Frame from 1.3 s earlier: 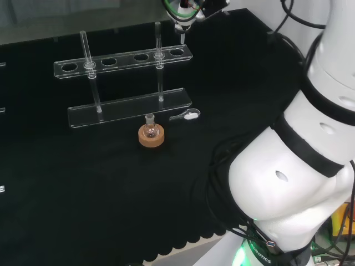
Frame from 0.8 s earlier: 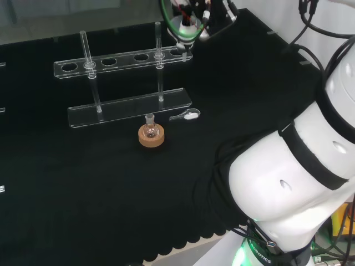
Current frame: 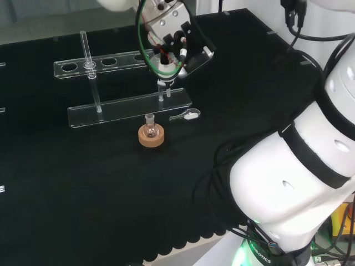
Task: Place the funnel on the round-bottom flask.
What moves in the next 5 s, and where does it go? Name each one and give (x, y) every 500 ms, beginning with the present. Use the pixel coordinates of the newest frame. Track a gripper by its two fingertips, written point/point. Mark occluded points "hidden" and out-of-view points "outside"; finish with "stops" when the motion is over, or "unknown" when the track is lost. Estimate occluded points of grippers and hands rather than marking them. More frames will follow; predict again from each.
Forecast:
translucent plastic funnel: (166, 74) (159, 81) (152, 89) (149, 92) (149, 93) (149, 94) (147, 94) (145, 95) (144, 98) (146, 99) (148, 100)
robot gripper: (166, 84)/(164, 66) (159, 92)/(157, 73) (152, 99)/(150, 81) (149, 102)/(147, 84) (148, 103)/(147, 85) (148, 104)/(147, 86) (146, 104)/(145, 86) (144, 105)/(143, 86) (144, 108)/(143, 90) (146, 108)/(145, 90) (148, 109)/(147, 90)

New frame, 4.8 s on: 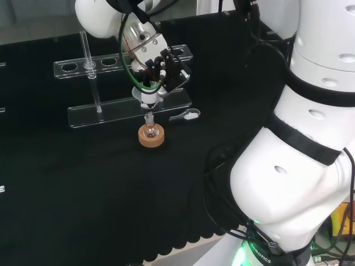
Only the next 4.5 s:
translucent plastic funnel: (148, 100) (149, 100) (149, 103) (150, 105) (150, 105) (149, 105) (151, 105) (152, 104) (153, 106) (153, 107)
robot gripper: (148, 109)/(147, 90) (148, 109)/(148, 90) (149, 112)/(148, 94) (150, 114)/(149, 96) (150, 114)/(149, 96) (149, 115)/(148, 95) (151, 115)/(149, 94) (151, 116)/(149, 93) (151, 117)/(149, 94) (147, 113)/(148, 89)

